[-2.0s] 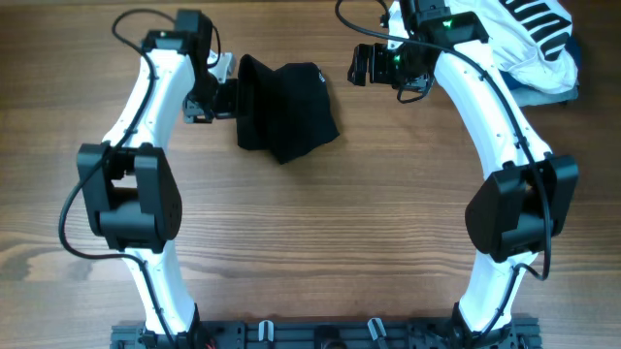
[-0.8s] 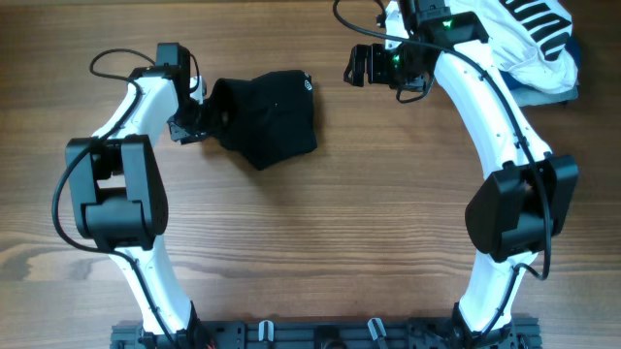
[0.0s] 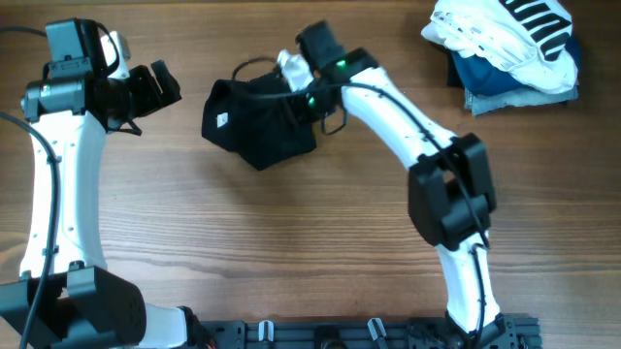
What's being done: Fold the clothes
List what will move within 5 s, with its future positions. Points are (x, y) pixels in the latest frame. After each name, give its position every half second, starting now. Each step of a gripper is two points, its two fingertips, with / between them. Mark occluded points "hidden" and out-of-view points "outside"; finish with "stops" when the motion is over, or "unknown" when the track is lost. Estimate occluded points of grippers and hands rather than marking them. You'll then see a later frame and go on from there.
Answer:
black folded garment: (264, 116) (278, 117) (278, 117) (287, 116) (309, 113) (330, 110) (343, 108) (340, 110) (338, 112) (460, 45) (577, 36)
robot's left gripper: (132, 107)/(177, 86) (131, 105)/(176, 84) (85, 103)/(127, 72) (45, 130)/(80, 90) (48, 135)/(84, 95) (42, 133)/(78, 93) (42, 137)/(77, 97) (44, 141)/(79, 100) (45, 142)/(80, 102) stops
robot's right gripper: (274, 127)/(293, 117) (316, 121)/(343, 115) (317, 85)/(352, 76) (250, 120)/(281, 101) (313, 97)/(344, 89) (277, 77)/(318, 60) (273, 98)/(315, 93) (290, 113)/(321, 108) (306, 112)/(308, 112) outside outside

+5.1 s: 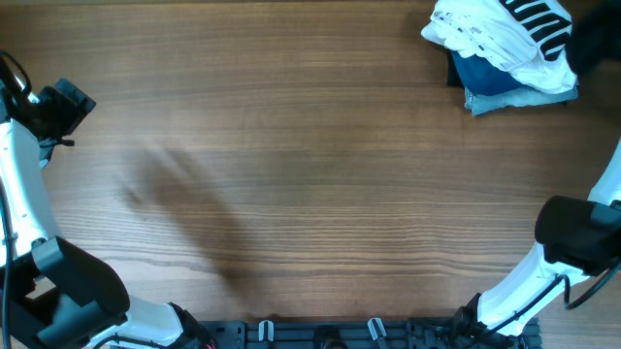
black folded garment: (599, 38) (558, 29) (517, 21) (491, 15) (494, 19) (494, 22) stops
robot's right gripper: outside (588, 10)/(592, 11) outside outside outside (490, 10)/(529, 22) (493, 21)/(535, 36) (548, 36)/(610, 63) (520, 13)/(589, 19) (444, 172)/(500, 161) (444, 181)/(498, 174)

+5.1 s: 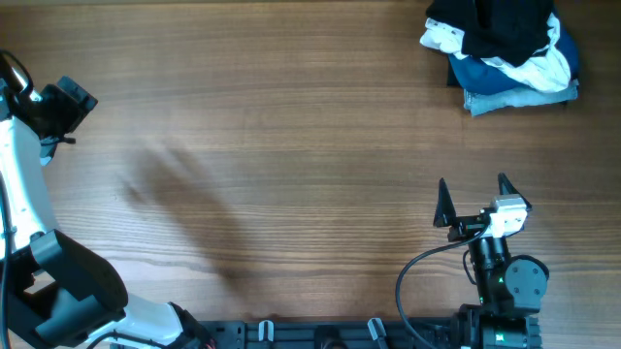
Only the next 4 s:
robot's left gripper: (55, 140)/(89, 101) (55, 140)/(89, 101) (42, 132)/(77, 91) (90, 110)/(147, 96) (135, 176)/(187, 172) (129, 182)/(181, 175) (136, 191)/(185, 182) stops

